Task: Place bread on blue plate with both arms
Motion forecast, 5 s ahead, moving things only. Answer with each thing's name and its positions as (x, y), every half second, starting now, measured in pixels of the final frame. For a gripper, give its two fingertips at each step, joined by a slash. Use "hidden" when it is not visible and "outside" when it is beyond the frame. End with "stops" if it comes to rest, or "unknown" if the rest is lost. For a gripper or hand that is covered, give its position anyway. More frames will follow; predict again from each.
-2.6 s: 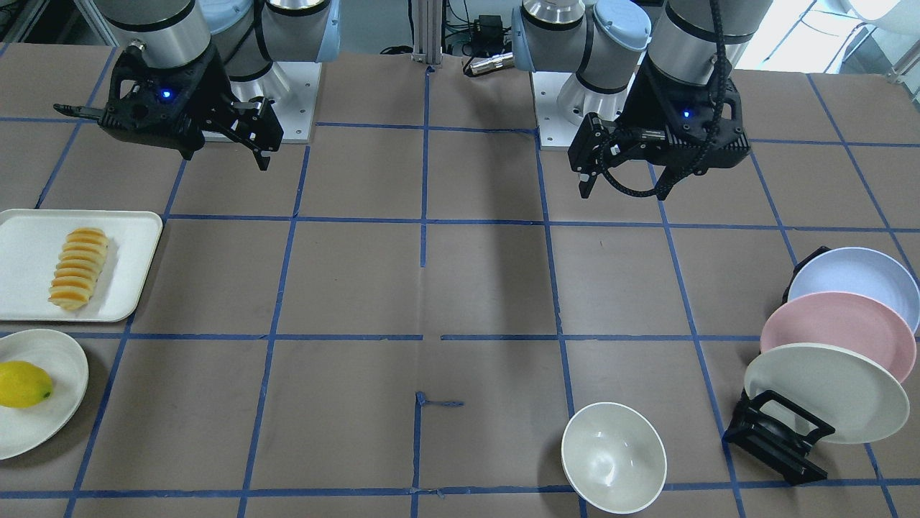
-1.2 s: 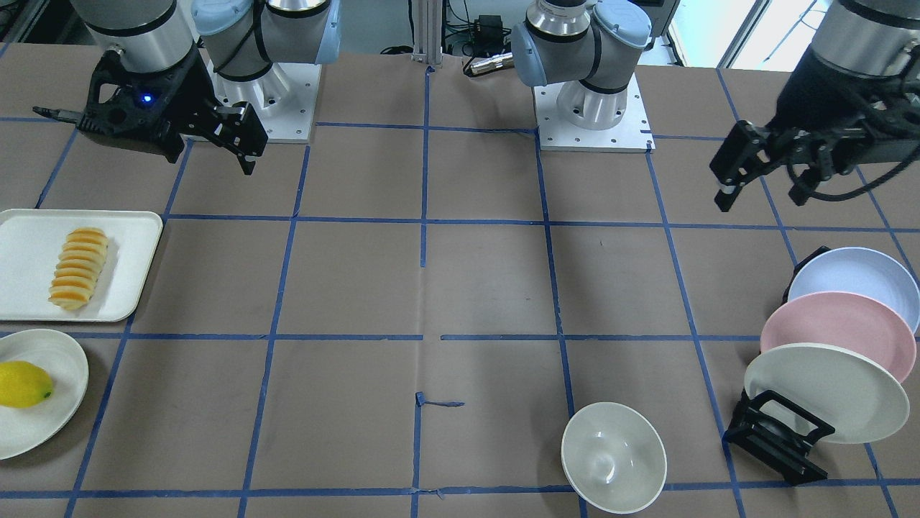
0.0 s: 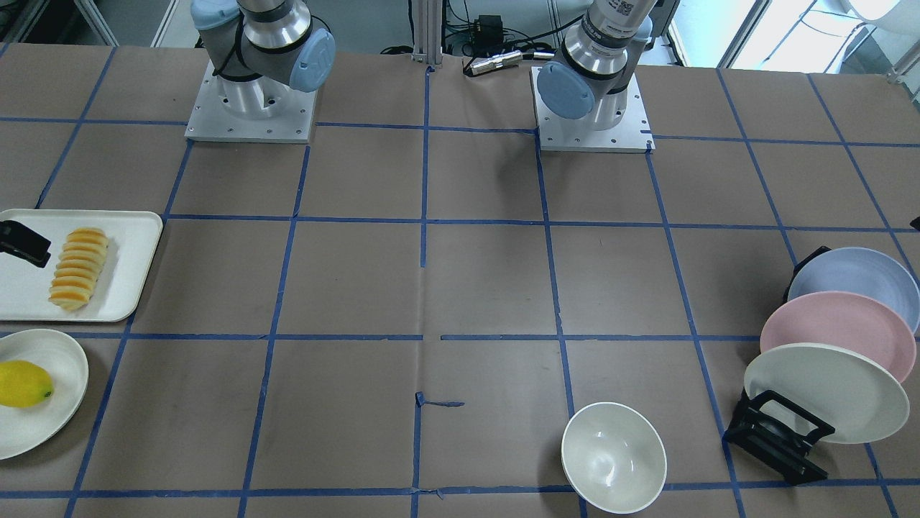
striped bread loaf: (79, 269) (79, 269) (79, 269) (77, 267) (73, 263) (69, 259) (70, 252) (75, 241) (81, 230) (147, 236) (234, 248)
blue plate: (854, 292) (854, 292) (855, 291) (852, 268) (845, 224) (838, 180) (769, 190) (637, 253) (506, 317) (457, 337) (435, 344)
robot's left gripper: outside/(917, 227) outside/(899, 259) (902, 247)/(885, 271) (897, 262)/(897, 262) outside outside (827, 111)/(827, 111) (698, 192)/(698, 192) (553, 284)/(553, 284) (482, 308)/(482, 308) (482, 309)/(471, 317)
robot's right gripper: (43, 261)/outside (46, 282)/outside (89, 279)/(33, 272) (102, 279)/(48, 273) (103, 280)/(54, 276) (84, 277)/(72, 276) (60, 263)/(50, 262) (46, 257)/(38, 256) (72, 247)/(63, 246) (158, 237)/(149, 235) (241, 260)/(233, 258)

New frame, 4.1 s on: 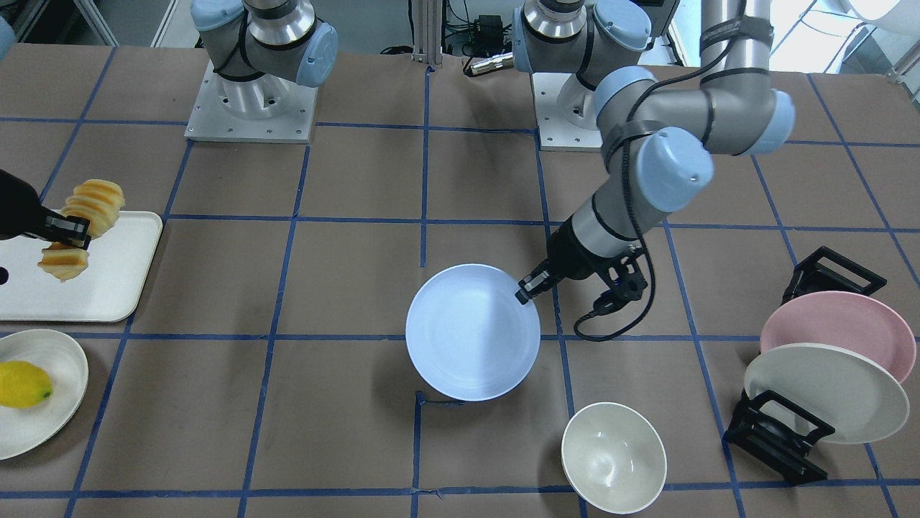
striped bread loaf: (82, 227) (169, 239) (253, 253) (316, 285) (379, 318) (420, 340) stops
blue plate: (473, 332) (451, 339) (431, 345) stops
robot's left gripper: (523, 296)/(523, 296) (479, 309)/(479, 309) (487, 311)/(470, 322) (549, 313)/(502, 331) (624, 215)/(562, 228) (642, 163)/(577, 175) (643, 149)/(578, 161) (648, 151)/(583, 164) (660, 145)/(594, 160) stops
robot's right gripper: (88, 243)/(80, 241) (181, 242)/(172, 240) (258, 266)/(250, 264) (351, 299)/(344, 297) (412, 323)/(404, 322) (434, 348)/(426, 347) (458, 349)/(412, 347) (459, 343)/(402, 340) (370, 328)/(307, 318) (279, 271)/(211, 255) (263, 222)/(190, 212)

